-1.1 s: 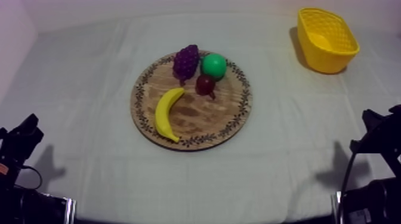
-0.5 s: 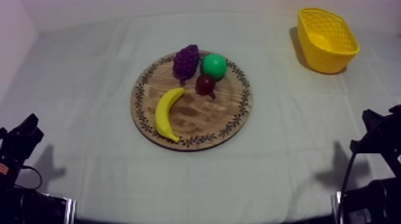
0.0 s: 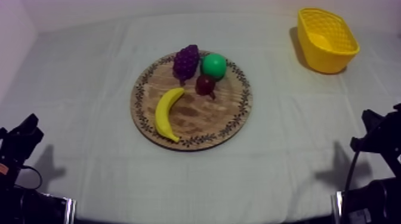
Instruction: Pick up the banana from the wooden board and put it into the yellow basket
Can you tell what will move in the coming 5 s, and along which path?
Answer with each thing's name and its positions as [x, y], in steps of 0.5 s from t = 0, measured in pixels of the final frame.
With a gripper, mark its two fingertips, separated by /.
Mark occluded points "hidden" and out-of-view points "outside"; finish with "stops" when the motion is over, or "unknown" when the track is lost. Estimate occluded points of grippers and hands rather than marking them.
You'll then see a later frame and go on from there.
robot's right gripper: [365, 114]/[365, 114] [363, 115]/[367, 115] [360, 89]/[364, 88] [310, 37]/[315, 38] [223, 66]/[231, 66] [187, 87]/[205, 84] [167, 94]/[216, 81] [159, 106]/[199, 94] [147, 113]/[180, 102] [148, 117]/[177, 107] [156, 109]/[171, 103]

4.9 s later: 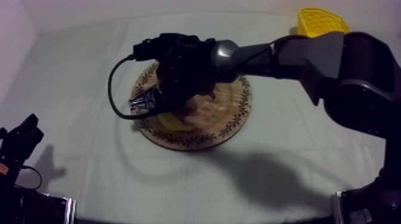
yellow banana: [169, 114] [170, 107] [196, 43] [267, 6] [317, 12] [325, 29] [324, 38] [325, 48] stops
robot's right gripper: [155, 109]/[171, 103] [158, 104]/[173, 98] [180, 38]/[197, 36] outside outside/[328, 4] [315, 18]/[326, 22] [312, 25]/[325, 30] [327, 23]/[329, 24] [351, 46]/[352, 46] [358, 98]/[358, 98] [363, 117]/[363, 117]

